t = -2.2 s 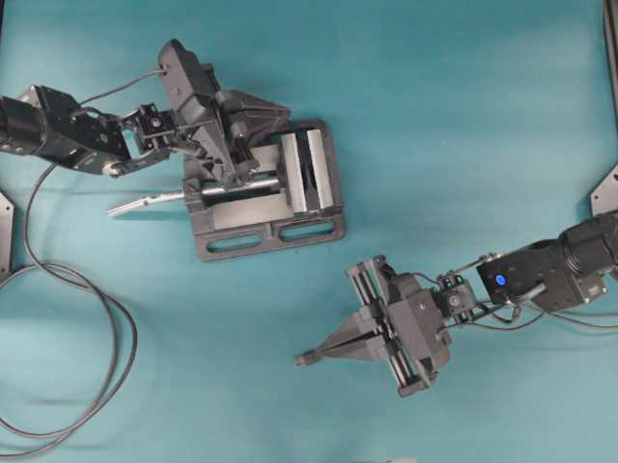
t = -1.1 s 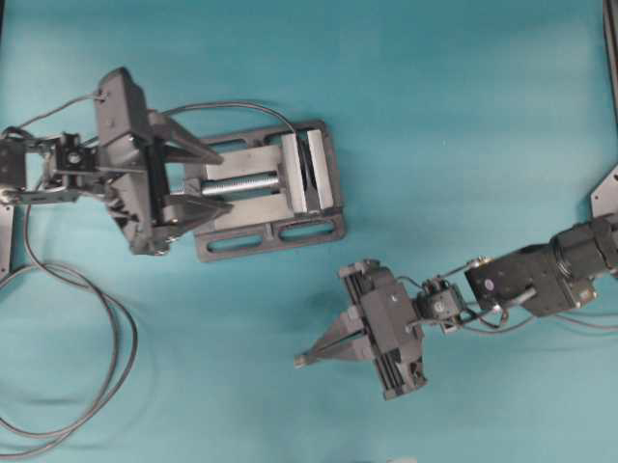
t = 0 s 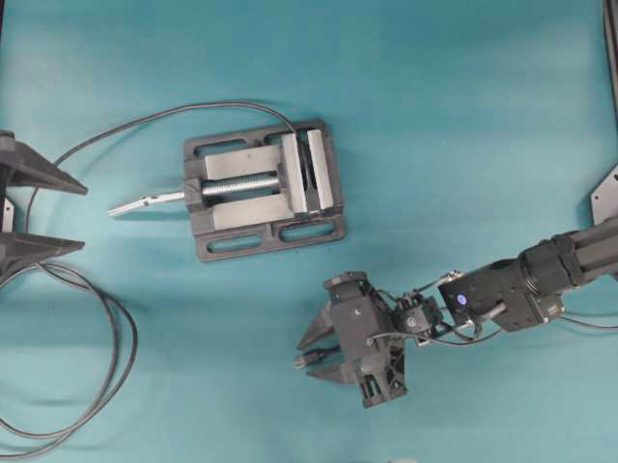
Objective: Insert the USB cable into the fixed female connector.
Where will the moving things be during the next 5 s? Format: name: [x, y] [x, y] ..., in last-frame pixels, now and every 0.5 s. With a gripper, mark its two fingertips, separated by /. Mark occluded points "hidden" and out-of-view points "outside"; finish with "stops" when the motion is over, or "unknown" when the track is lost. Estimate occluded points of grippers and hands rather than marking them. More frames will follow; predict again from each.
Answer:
black USB cable plug: [308, 358] [308, 358] [308, 357] [307, 356] [307, 356] [307, 357] [304, 357] [303, 349] [307, 317] [311, 285] [315, 261]
robot's right gripper: [313, 382]/[301, 346] [326, 377]/[314, 342] [327, 370]/[319, 347] [329, 371]/[321, 347] [330, 369]/[324, 353] [328, 376]/[322, 359] [317, 375]/[311, 358] [307, 357]/[304, 340] [306, 323]/[309, 306] [300, 294]/[310, 279] [315, 266]/[329, 255]

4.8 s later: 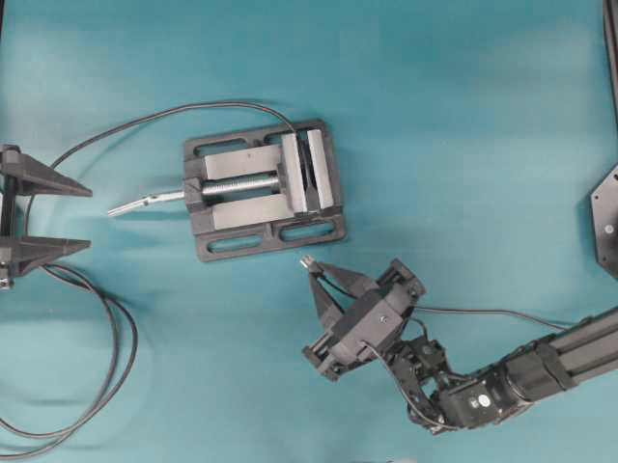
black USB cable plug: [313, 267] [318, 253] [314, 240] [317, 233] [319, 232] [319, 230] [319, 225] [318, 223] stops
robot's right gripper: [310, 274]/[323, 262] [315, 262]/[331, 253] [310, 246]/[327, 239] [314, 236]/[332, 232] [316, 238]/[333, 234] [315, 235]/[333, 231] [315, 230]/[333, 226] [315, 227]/[332, 223] [312, 224]/[329, 221] [312, 222]/[329, 218] [308, 220]/[325, 217]

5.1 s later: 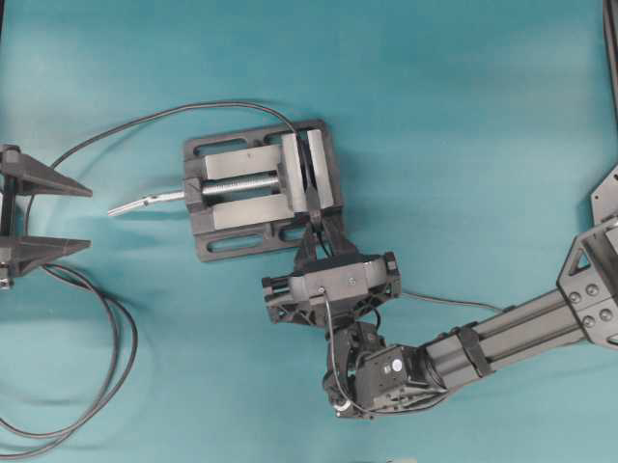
robot's right gripper: [308, 219]/[325, 216] [306, 214]/[324, 210] [307, 204]/[324, 201] [305, 204]/[322, 201] [305, 204]/[322, 201] [302, 205]/[320, 202] [302, 208]/[320, 205] [301, 215]/[324, 210] [295, 231]/[338, 221] [297, 264]/[339, 251] [308, 252]/[351, 236]

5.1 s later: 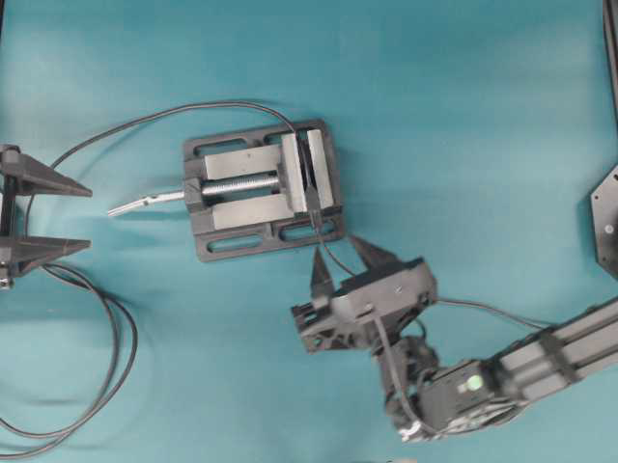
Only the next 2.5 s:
robot's right gripper: [313, 246]/[357, 229] [370, 216]/[410, 189] [452, 186]/[478, 152] [534, 185]/[536, 157] [546, 177]/[548, 156] outside

